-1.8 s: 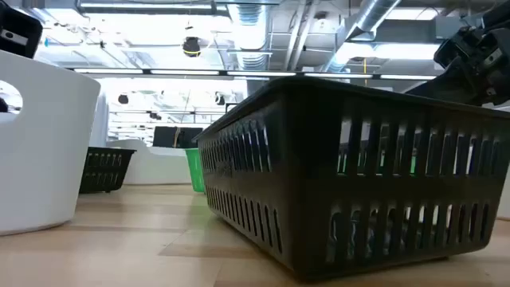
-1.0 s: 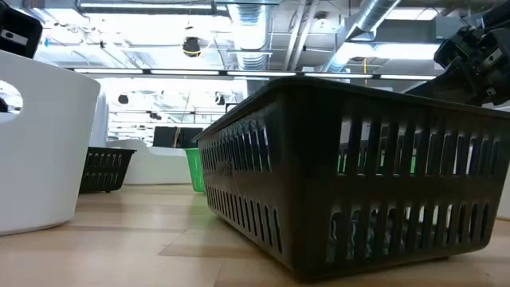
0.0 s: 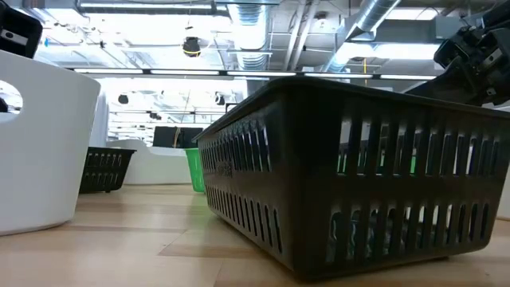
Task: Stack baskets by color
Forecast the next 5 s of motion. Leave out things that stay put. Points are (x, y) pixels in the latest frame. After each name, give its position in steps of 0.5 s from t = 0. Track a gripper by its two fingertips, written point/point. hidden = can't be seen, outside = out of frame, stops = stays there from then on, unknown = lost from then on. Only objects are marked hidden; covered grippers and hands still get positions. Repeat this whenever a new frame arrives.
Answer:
robot's left gripper: outside outside outside outside outside outside outside outside outside outside (113, 14)/outside
robot's right gripper: (403, 99)/(397, 108) (403, 99)/(397, 107) (397, 79)/(393, 93) (391, 81)/(390, 97) (389, 59)/(386, 76) (390, 46)/(386, 62) (392, 24)/(387, 40) outside outside (313, 18)/(324, 45) (349, 115)/(368, 123)

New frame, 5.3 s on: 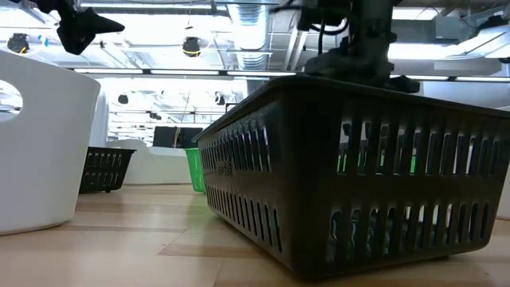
green slotted basket: (228, 170) (228, 170) (228, 170) (228, 170) (228, 170) (228, 170) (228, 170) (228, 170) (228, 170) (228, 170) (235, 158)
robot's left gripper: (124, 29)/outside (125, 37)/(118, 9) (126, 40)/(119, 12) (125, 40)/(119, 13) (125, 41)/(119, 13) (124, 44)/(118, 16) (124, 44)/(118, 16) (122, 43)/(114, 14) (120, 40)/(109, 10) (118, 44)/(108, 14) (117, 47)/(107, 17)
robot's right gripper: (348, 137)/(370, 139) (339, 163)/(360, 161) (353, 181)/(354, 180) (298, 112)/(298, 112) (259, 125)/(259, 125) (255, 152)/(255, 152) (251, 154)/(258, 154) (253, 98)/(269, 102) (260, 118)/(270, 119) (259, 154)/(268, 153) (265, 163)/(269, 162)

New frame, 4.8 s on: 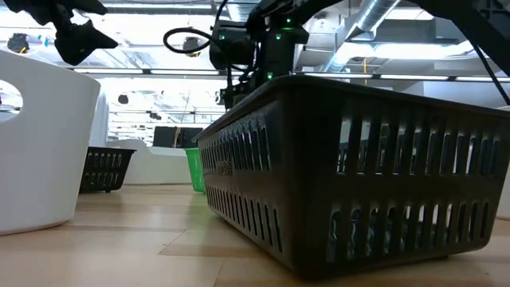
green slotted basket: (228, 170) (246, 140) (263, 111) (274, 125) (279, 147) (281, 158) hidden hidden hidden hidden hidden
robot's left gripper: (117, 46)/(107, 17) (117, 47)/(107, 18) (117, 49)/(108, 20) (120, 51)/(114, 26) (121, 52)/(117, 27) (121, 52)/(116, 28) (121, 52)/(116, 28) (120, 53)/(115, 29) (116, 53)/(108, 26) stops
robot's right gripper: (263, 164)/(270, 162) (267, 161)/(267, 161) (279, 92)/(280, 92) (290, 97)/(290, 97) (286, 109)/(286, 109) (286, 117)/(284, 116) (287, 117)/(280, 114) (289, 107)/(286, 107) (321, 89)/(329, 94) (320, 26)/(343, 42) (327, 104)/(359, 113)

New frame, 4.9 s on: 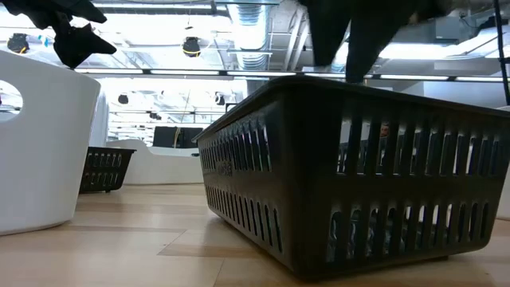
black slotted basket: (351, 174) (345, 153) (347, 169) (334, 176) (299, 179) (307, 172) (351, 164) (356, 173) (355, 175) (353, 166) (354, 128)
robot's right gripper: (324, 78)/(355, 92) (346, 161)/(376, 160) (342, 161)/(369, 160) (336, 159)/(339, 159) (307, 160)/(307, 160) (305, 138)/(305, 138) (355, 169)/(355, 169) (350, 166)/(352, 166) (346, 167)/(356, 168) (363, 174)/(364, 174) (360, 110)/(360, 110)

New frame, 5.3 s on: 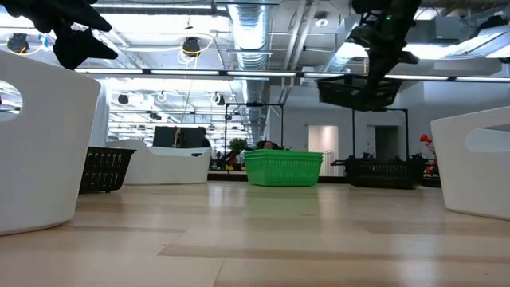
black slotted basket: (359, 92) (384, 100) (377, 126) (381, 140) (383, 140) (386, 146) (385, 162) (384, 171) stops
robot's right gripper: (367, 85)/(368, 85) (389, 93)/(390, 93) (380, 121)/(381, 121) (385, 133)/(385, 133) (387, 134)/(388, 134) (389, 134)/(392, 134) (389, 134)/(396, 135) (376, 112)/(383, 113) (364, 77)/(371, 82) (362, 42)/(368, 54) (371, 22)/(378, 43)

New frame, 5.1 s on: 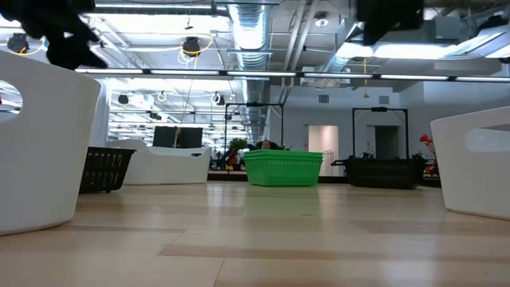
black slotted basket: (92, 170) (92, 170) (92, 170) (100, 170) (115, 170) (130, 170) (135, 171) (135, 171) (135, 171) (147, 164) (159, 157)
robot's left gripper: (109, 66)/(101, 43) (78, 131)/(77, 130) (71, 152)/(72, 162) (111, 168)/(109, 170) (189, 146)/(194, 135) (191, 98)/(192, 81) (151, 37)/(147, 10) (137, 45)/(134, 21) (137, 46)/(134, 22) (137, 47)/(134, 23) (137, 49)/(135, 28)
robot's right gripper: (358, 22)/(365, 47) (347, 74)/(355, 96) (343, 68)/(351, 90) (337, 63)/(345, 86) (303, 74)/(316, 93) (249, 80)/(267, 94) (233, 110)/(252, 121) (196, 129)/(216, 143) (186, 140)/(206, 153) (194, 146)/(211, 156) (204, 154)/(205, 154)

